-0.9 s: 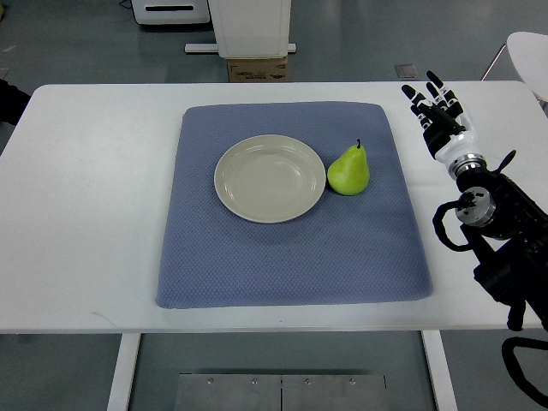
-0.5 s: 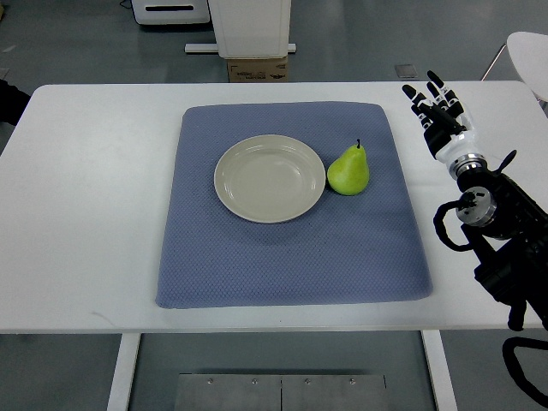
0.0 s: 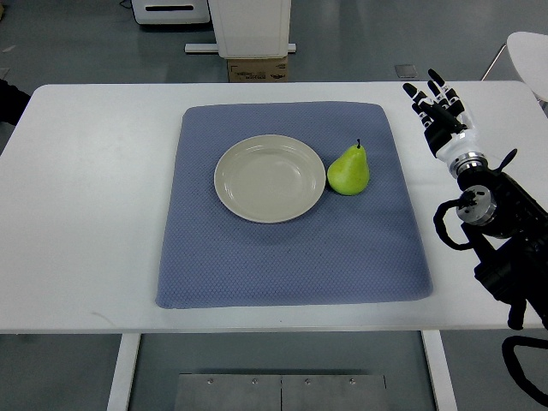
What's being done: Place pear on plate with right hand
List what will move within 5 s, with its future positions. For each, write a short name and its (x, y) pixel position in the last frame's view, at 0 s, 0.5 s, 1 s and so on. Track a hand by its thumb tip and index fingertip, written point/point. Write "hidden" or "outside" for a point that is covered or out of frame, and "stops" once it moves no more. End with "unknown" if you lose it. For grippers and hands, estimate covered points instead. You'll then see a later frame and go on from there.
green pear: (348, 171) (348, 171) (348, 171) (348, 171) (348, 171) (348, 171) (348, 171) (346, 175) (344, 178) (341, 166) (329, 153)
five-fingered robot hand: (405, 84)/(430, 70) (401, 89)/(426, 72) (389, 98)/(413, 74) (365, 113)/(387, 76) (342, 133)/(361, 85) (333, 161)/(347, 111) (326, 178)/(337, 126) (320, 179)/(329, 133) (327, 174)/(324, 137) (325, 158)/(317, 123) (313, 144)/(304, 108)

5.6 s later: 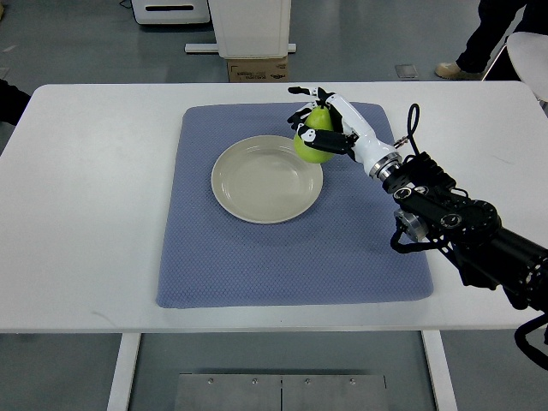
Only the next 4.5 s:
green pear: (315, 136) (293, 145) (284, 159) (285, 175) (288, 194) stops
five-fingered robot hand: (299, 127)/(289, 89) (275, 137)/(261, 99) (266, 151)/(251, 114) (267, 168)/(253, 132) (267, 177)/(257, 134) (256, 185)/(257, 131) (261, 192)/(259, 133) (287, 186)/(285, 128) (331, 161)/(339, 109) (370, 116)/(395, 73)

